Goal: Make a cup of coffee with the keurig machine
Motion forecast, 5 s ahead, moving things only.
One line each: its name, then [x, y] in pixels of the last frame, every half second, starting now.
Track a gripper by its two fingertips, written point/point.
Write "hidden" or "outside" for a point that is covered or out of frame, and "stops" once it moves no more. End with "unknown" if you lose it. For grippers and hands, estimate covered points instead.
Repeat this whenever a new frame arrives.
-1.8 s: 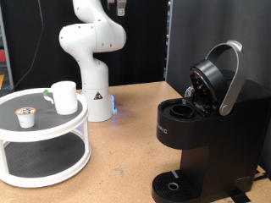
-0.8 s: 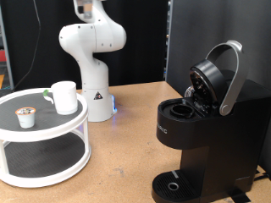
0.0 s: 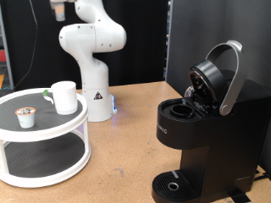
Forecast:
white robot gripper: [61, 20]/[56, 16] [38, 22]/[36, 18] [29, 34]/[29, 29] [20, 49]/[21, 42] [9, 70]/[12, 62] [24, 87]/[25, 79] [30, 97]/[30, 88] [33, 106]/[34, 96] [28, 112]/[28, 103] [25, 118]/[25, 108] [26, 120]/[25, 112]

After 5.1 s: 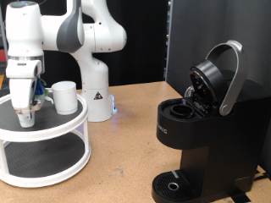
white coffee pod with orange rim: [26, 117] [18, 116] [13, 115] [13, 115] [13, 115] [13, 115] [13, 115] [13, 115] [13, 115] [13, 115] [13, 105]
white robot gripper: [27, 120]/[25, 113] [27, 117]/[25, 112] [27, 115]/[24, 112] [25, 115]/[22, 108] [20, 114]/[17, 104] [15, 112]/[15, 102] [12, 112]/[14, 103] [12, 115]/[14, 106] [13, 116]/[14, 110] [13, 116]/[14, 111] [13, 104]/[15, 100]

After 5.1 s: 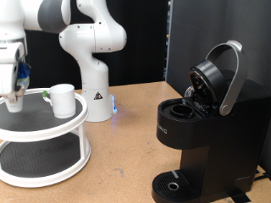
white coffee pod with orange rim: [14, 103] [19, 85] [38, 72] [51, 65] [85, 56] [107, 52] [133, 48] [144, 51] [152, 60] [167, 73] [174, 85]
white robot gripper: [13, 102]/[15, 97] [18, 83]/[21, 79] [37, 69]/[41, 65] [49, 61]/[53, 57] [83, 52]/[86, 49] [105, 49]/[106, 46] [132, 45]/[132, 42] [144, 48]/[142, 45] [153, 58]/[150, 55] [169, 70]/[165, 66] [175, 83]/[170, 79]

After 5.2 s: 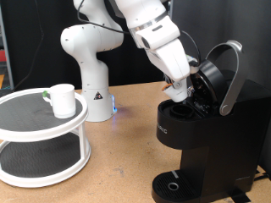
white coffee pod with orange rim: [176, 90] [180, 99] [180, 105] [181, 105] [182, 106] stops
white robot gripper: [178, 88]/[173, 84] [182, 97]/[178, 93] [183, 103]/[178, 99] [185, 106]/[178, 99] [190, 112]/[178, 98] [197, 101]/[182, 88] [194, 91]/[178, 80] [183, 98]/[178, 93] [180, 104]/[176, 100] [183, 100]/[177, 94] [186, 94]/[176, 85]

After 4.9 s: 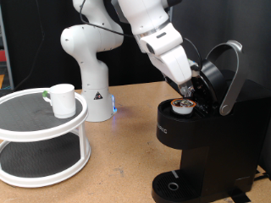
black Keurig lid with silver handle: [215, 80] [215, 80] [215, 80] [215, 80] [215, 80] [215, 80] [215, 80] [215, 80] [215, 80] [212, 80] [205, 84]
white robot gripper: [187, 96]/[178, 88] [183, 85]/[169, 75] [180, 67]/[168, 59] [175, 48]/[164, 43] [195, 47]/[181, 41] [226, 51]/[207, 43] [242, 39]/[227, 35] [242, 37]/[236, 37] [241, 42]/[236, 41] [233, 42]/[228, 41] [212, 48]/[207, 47]

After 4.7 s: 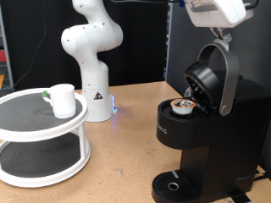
black Keurig lid with silver handle: [210, 80] [201, 87] [195, 94] [192, 100] [192, 102] stops
white robot gripper: [228, 41]/[223, 41] [201, 52]/[197, 51] [179, 68]/[176, 66] [166, 89]/[163, 87] [161, 97]/[159, 95] [170, 83]/[166, 80] [174, 74]/[174, 72] [169, 77]/[173, 74] [157, 72]/[161, 69] [143, 67]/[148, 64] [135, 69]/[141, 66]

